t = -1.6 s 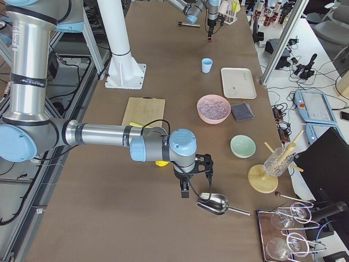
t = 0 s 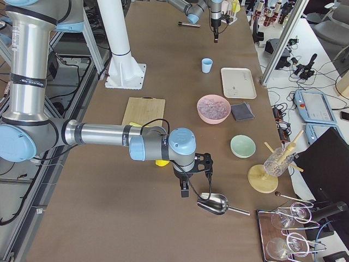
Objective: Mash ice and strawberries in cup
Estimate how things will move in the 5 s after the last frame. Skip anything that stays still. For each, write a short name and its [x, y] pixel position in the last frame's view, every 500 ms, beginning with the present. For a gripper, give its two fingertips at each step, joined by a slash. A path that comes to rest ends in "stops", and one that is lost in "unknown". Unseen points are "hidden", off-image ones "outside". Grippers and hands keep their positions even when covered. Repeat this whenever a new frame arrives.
robot's left gripper: [215, 41]/[215, 43] [205, 53]/[206, 55] [203, 59]/[204, 60] [205, 59]/[206, 60] [207, 57]/[209, 59] [206, 48]/[209, 53] [202, 31]/[202, 37] [196, 19]/[195, 25] [194, 20]/[193, 25] stops
robot's right gripper: [184, 173]/[185, 193] [183, 172]/[184, 192] [181, 171]/[182, 191] [179, 171]/[179, 191] [178, 172]/[178, 191] [177, 171]/[177, 191] [176, 169]/[176, 189] [175, 169]/[175, 189] stops

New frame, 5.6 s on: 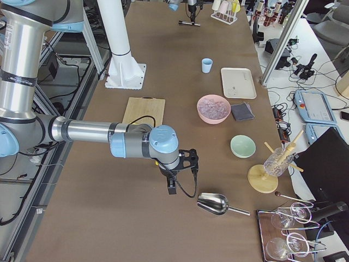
steel muddler with black tip: [189, 23] [189, 23] [196, 21] [208, 16] [220, 11] [227, 13] [226, 22] [222, 33] [218, 42] [215, 49] [216, 50]
robot's left gripper: [193, 23]/[192, 25] [193, 23]/[192, 25] [196, 23]/[195, 24] [214, 19]/[213, 21] [228, 9]/[228, 11] [232, 8]/[232, 9] [231, 15]/[232, 17] [223, 29]/[224, 31] [221, 37]/[222, 39] [217, 46]/[218, 48] [220, 40]/[221, 42]

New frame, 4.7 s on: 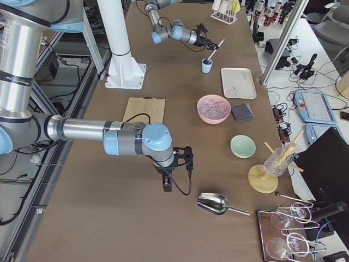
steel muddler with black tip: [214, 52] [217, 48] [220, 44] [221, 43] [222, 41] [217, 36] [210, 30] [203, 24] [200, 23] [200, 24] [200, 26]
robot's left gripper: [217, 46]/[218, 48] [223, 34]/[224, 36] [222, 38]/[224, 40] [219, 47]/[220, 49] [223, 40]/[224, 42] [226, 22]/[227, 24] [215, 14]/[215, 16] [205, 18]/[205, 20] [205, 20]/[204, 24] [212, 2]/[213, 6] outside

